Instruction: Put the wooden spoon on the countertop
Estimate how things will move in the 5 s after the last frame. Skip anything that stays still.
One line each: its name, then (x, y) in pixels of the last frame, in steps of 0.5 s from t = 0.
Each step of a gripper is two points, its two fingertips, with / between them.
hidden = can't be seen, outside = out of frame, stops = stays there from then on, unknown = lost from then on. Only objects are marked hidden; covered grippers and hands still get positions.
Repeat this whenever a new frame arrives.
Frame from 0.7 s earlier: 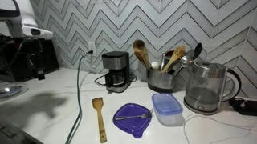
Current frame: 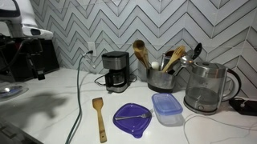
gripper: (43, 79)/(38, 78) (43, 79)/(38, 78) (45, 79)/(40, 78) (81, 69)/(74, 67) (118, 62)/(108, 58) (151, 60)/(138, 57) (158, 61)/(146, 58) (158, 61)/(146, 57) (160, 61)/(147, 58) (162, 64)/(150, 60) (169, 65)/(157, 61)

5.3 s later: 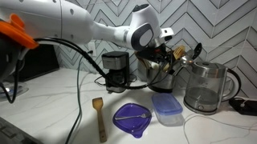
slotted wooden spoon: (170, 63) (170, 63) (169, 63) (169, 60) (169, 55) (168, 46) (166, 36) (157, 35) (146, 39) (126, 88) (113, 114)
gripper: (171, 66)/(159, 62) (172, 68)/(162, 65) (170, 67)/(166, 66) (170, 63)/(167, 62) (169, 55)/(166, 54) (170, 47)/(167, 47) (169, 37)/(165, 37) (160, 36)/(156, 36) (150, 37)/(145, 38) (131, 47)/(126, 47) (107, 60)/(101, 59)

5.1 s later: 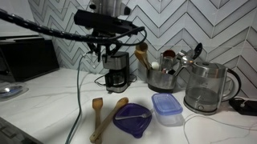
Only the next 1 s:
gripper: (106, 63)/(100, 62) (121, 73)/(108, 70) (136, 85)/(120, 79)

